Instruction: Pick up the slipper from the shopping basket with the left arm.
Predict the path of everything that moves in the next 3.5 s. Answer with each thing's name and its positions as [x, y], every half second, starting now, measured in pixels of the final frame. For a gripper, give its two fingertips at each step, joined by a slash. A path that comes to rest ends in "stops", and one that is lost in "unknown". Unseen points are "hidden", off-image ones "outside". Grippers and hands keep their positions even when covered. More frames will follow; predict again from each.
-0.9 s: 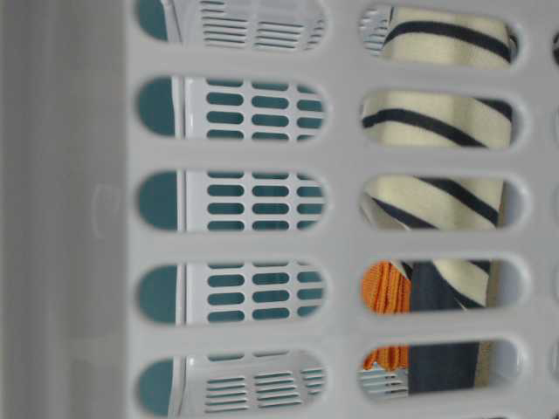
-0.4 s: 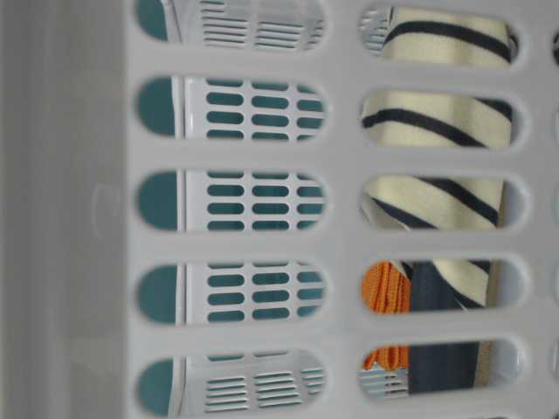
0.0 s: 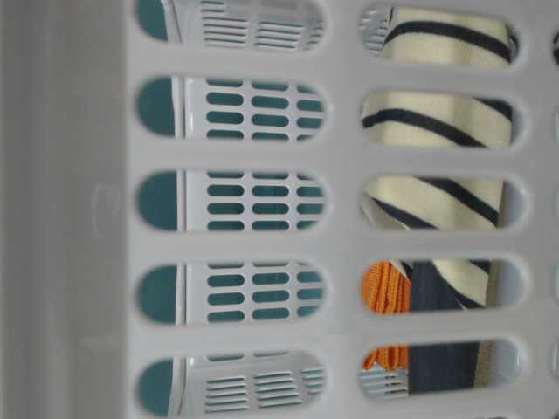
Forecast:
cream and navy striped slipper: [444, 205] [444, 205] [449, 205] [414, 206] [168, 207] [102, 211] [96, 215] [92, 218]
black-fingered robot gripper: outside outside [414, 142]/[402, 176] [363, 145]/[349, 176] [104, 148]/[94, 176] [37, 151]/[28, 179] [31, 154]/[22, 182] [26, 157]/[17, 185]

